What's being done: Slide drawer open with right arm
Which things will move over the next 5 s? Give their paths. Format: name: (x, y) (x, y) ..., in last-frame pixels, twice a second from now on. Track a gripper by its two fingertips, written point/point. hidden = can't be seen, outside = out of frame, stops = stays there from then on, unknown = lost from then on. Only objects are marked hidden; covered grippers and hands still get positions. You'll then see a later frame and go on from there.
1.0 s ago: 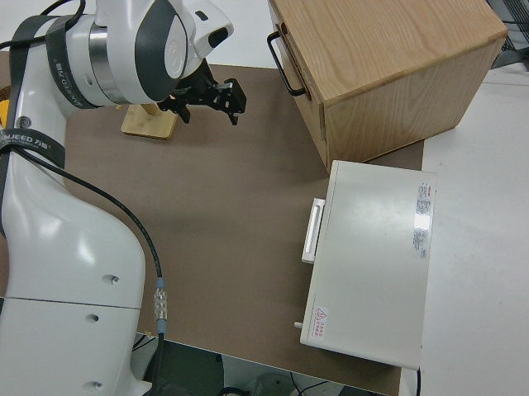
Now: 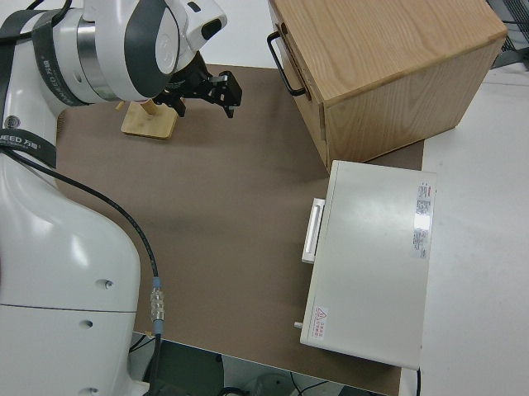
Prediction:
wooden drawer with black handle: (344, 51) (344, 51) (344, 51) (344, 51) (344, 51) (344, 51) (344, 51) (344, 51) (344, 51) (328, 57) (295, 71)
robot's right gripper: (231, 115)/(186, 114) (228, 109)/(185, 115) (213, 64)/(189, 91) (233, 43)/(223, 76) (249, 49)/(249, 83) (273, 57)/(276, 88) (275, 53)/(281, 83) (285, 52)/(290, 81) (293, 61)/(294, 69) (291, 62)/(292, 68) (251, 76)/(253, 82)

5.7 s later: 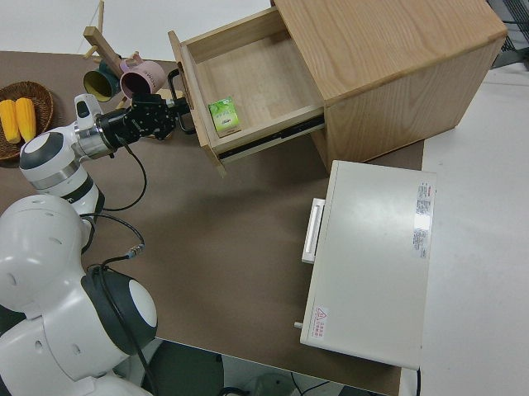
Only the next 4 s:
robot's right gripper: (187, 101)/(190, 106) (180, 104)/(183, 109) (167, 95)/(180, 114) (156, 98)/(172, 119) (141, 110)/(153, 129) (130, 118)/(129, 134) (131, 118)/(113, 128) (161, 108)/(128, 110) (205, 106)/(162, 102)

